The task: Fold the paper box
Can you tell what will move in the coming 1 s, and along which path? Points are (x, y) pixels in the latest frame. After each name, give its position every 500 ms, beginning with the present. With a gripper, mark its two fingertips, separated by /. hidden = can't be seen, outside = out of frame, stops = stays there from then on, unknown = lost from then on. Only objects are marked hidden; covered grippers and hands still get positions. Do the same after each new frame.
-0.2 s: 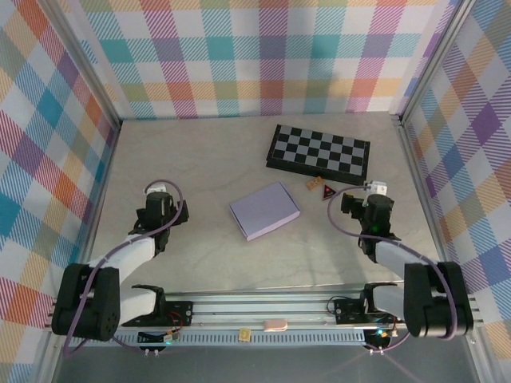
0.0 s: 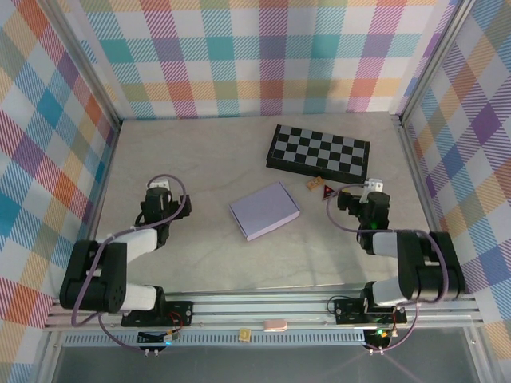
robot's left gripper: (155, 203)/(182, 198) (163, 194)/(189, 191) (162, 191)/(188, 189)
robot's right gripper: (345, 191)/(372, 194) (341, 182)/(368, 184) (341, 181)/(368, 183)

